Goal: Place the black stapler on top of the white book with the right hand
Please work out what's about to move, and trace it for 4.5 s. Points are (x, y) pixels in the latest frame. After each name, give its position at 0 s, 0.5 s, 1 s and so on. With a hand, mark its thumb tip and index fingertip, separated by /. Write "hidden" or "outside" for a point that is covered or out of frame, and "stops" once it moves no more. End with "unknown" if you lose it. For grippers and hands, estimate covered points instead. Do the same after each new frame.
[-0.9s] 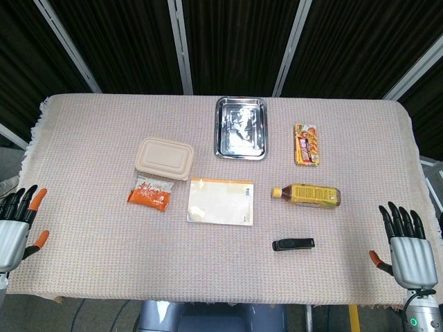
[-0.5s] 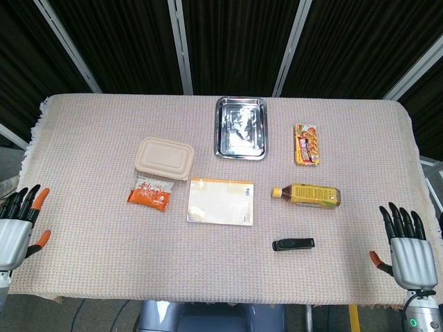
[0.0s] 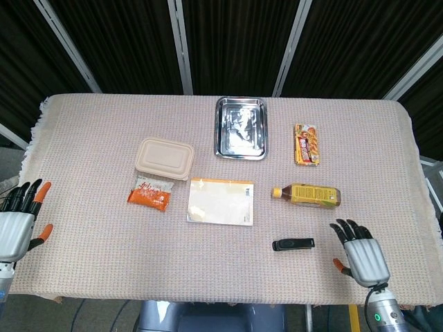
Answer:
black stapler: (293, 244) (293, 244) (293, 244) (293, 245) (289, 246) (260, 239) (231, 228) (221, 213) (218, 206) (218, 205)
right robot hand: (334, 259)/(330, 224) (309, 259)/(304, 232) (298, 254)/(293, 232) (297, 252)/(292, 232) (291, 253)/(287, 232) (263, 247)/(257, 225) (233, 235)/(226, 214) (223, 220)/(215, 199) (219, 214)/(210, 193) (220, 212)/(205, 182)

